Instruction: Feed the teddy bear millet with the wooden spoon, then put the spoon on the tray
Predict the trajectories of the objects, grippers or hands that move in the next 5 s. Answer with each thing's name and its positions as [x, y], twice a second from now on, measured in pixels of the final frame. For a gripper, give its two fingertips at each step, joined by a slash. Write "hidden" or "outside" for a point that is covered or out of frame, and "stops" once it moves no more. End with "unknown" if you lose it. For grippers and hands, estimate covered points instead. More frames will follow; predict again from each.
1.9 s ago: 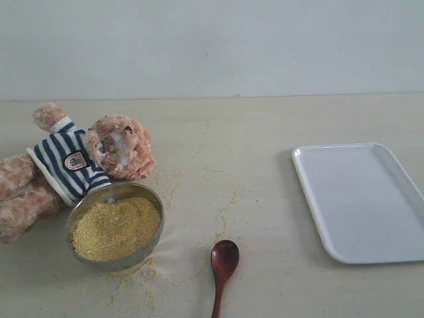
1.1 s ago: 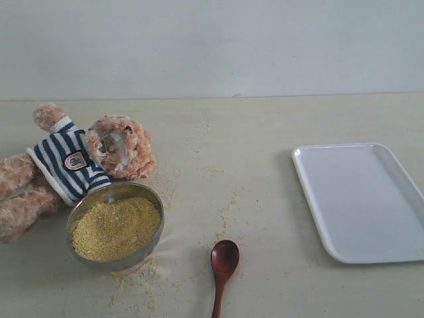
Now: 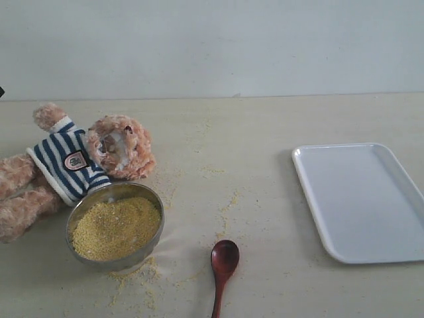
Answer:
teddy bear in striped sweater: [70, 168] [70, 168] [70, 168] [70, 168] [70, 168] [70, 168] [71, 170] [72, 170] [65, 151] [55, 112] [38, 112]
robot's left gripper: [4, 93]/[6, 94] [7, 106]/[33, 124] [21, 140]/[49, 153] [21, 135]/[51, 149] [22, 139]/[57, 152] [27, 140]/[65, 145] [45, 147]/[68, 169] [70, 167]/[85, 186] [71, 170]/[80, 177] [45, 113]/[62, 116] [5, 119]/[26, 115]

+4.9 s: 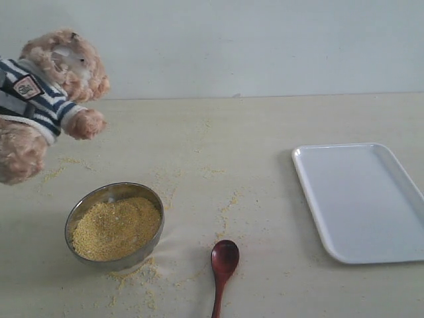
teddy bear in striped sweater: [41, 103] [28, 150] [25, 171] [23, 192] [21, 206] [19, 195] [16, 184] [15, 175] [16, 173] [15, 170] [15, 168]
robot's left gripper: [19, 115]/[39, 112] outside/[7, 160] outside outside outside outside outside outside outside outside outside
robot's right gripper: outside outside outside outside outside outside outside [285, 172]/[286, 172] [199, 281]/[240, 265] [192, 302]/[231, 286] [205, 301]/[234, 288]

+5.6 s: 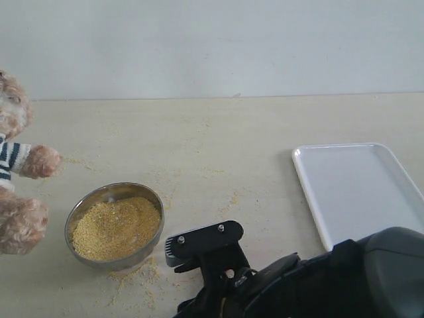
teddy bear in striped sweater: [15, 169] [15, 169] [15, 169] [15, 168] [16, 167] [16, 167] [15, 168] [15, 168] [13, 167] [8, 169] [5, 171]
dark red wooden spoon: hidden hidden hidden [218, 280] [219, 276] hidden [235, 171] [210, 140] [188, 146] [173, 183] [163, 201]
robot's right gripper: outside/[215, 312] outside/[222, 309] [200, 316]/[229, 306] [209, 313]/[221, 309] [217, 308]/[226, 305] [249, 285]/[256, 278] [255, 211]/[260, 202] [232, 152]/[236, 143] [205, 154]/[208, 146] [177, 194]/[177, 185] [172, 201]/[172, 192]

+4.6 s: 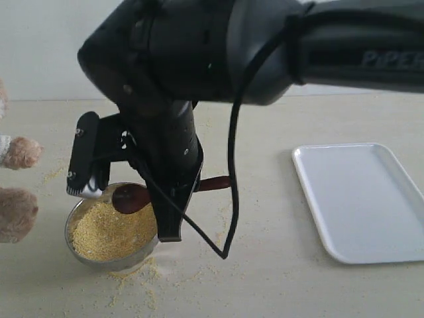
teddy bear in striped sweater: [7, 170] [5, 171] [3, 172] [3, 172] [3, 172] [8, 175] [15, 179] [22, 183] [40, 208] [56, 220] [57, 217]
dark red wooden spoon: [170, 191] [162, 203] [154, 216] [156, 223] [156, 228] [157, 218] [160, 202] [164, 185] [159, 163] [150, 148] [107, 120]
robot's left gripper: outside outside outside outside outside outside outside outside [10, 217]/[35, 208] [40, 238]/[60, 225] [41, 235]/[60, 222]
robot's right gripper: [182, 198]/[182, 188] [172, 206]/[172, 197] [168, 222]/[168, 213] [166, 229]/[167, 220] [171, 239]/[172, 230] [165, 237]/[167, 228] [160, 224]/[164, 216] [168, 208]/[173, 201] [166, 174]/[171, 169] [163, 154]/[168, 148] [118, 140]/[124, 133]

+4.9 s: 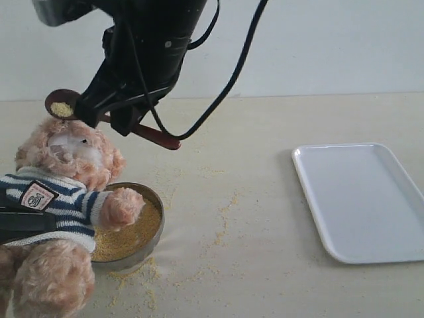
teddy bear in striped sweater: [57, 217] [57, 218] [57, 218] [58, 217] [57, 217] [57, 216] [55, 201] [45, 186] [33, 171] [22, 158] [17, 156]
dark red wooden spoon: [108, 120] [105, 120] [102, 119] [118, 133] [111, 123] [108, 124] [149, 91] [153, 110] [148, 142] [144, 173] [146, 194]
robot's left gripper: [41, 235]/[60, 222] [42, 236]/[61, 223] [42, 236]/[61, 223] [43, 233]/[62, 220] [45, 233]/[64, 221] [45, 232]/[64, 220] [41, 217]/[60, 206] [5, 175]/[28, 165] outside outside/[9, 161] outside
robot's right gripper: [118, 133]/[124, 127] [126, 137]/[130, 128] [120, 128]/[123, 118] [138, 143]/[138, 132] [128, 128]/[128, 117] [126, 128]/[127, 117] [168, 98]/[173, 90] [181, 99]/[186, 92] [163, 166]/[168, 160] [156, 177]/[157, 168] [163, 202]/[163, 194]

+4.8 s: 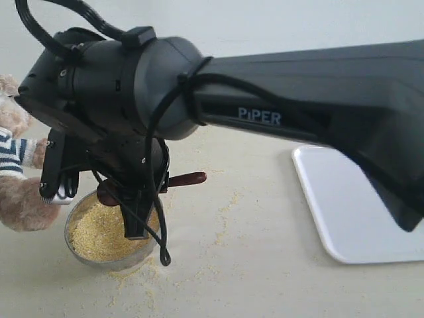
teddy bear in striped sweater: [17, 156] [17, 156] [17, 156] [17, 156] [17, 156] [18, 156] [20, 159] [33, 167] [50, 186] [60, 200] [61, 201]
dark red wooden spoon: [146, 187] [144, 202] [143, 217] [144, 215] [146, 212] [147, 207] [145, 199] [138, 176] [130, 150] [123, 130] [120, 126]
robot's left gripper: outside outside outside outside outside outside outside/[7, 162] [10, 179]/[33, 170] [30, 196]/[51, 186] [50, 221]/[67, 208] [51, 222]/[68, 208]
robot's right gripper: [160, 192]/[161, 183] [162, 213]/[162, 204] [155, 225]/[156, 217] [154, 227]/[156, 218] [156, 219]/[158, 210] [156, 216]/[158, 208] [154, 207]/[157, 200] [153, 187]/[157, 181] [146, 161]/[152, 156] [125, 129]/[132, 126] [130, 145]/[136, 139]

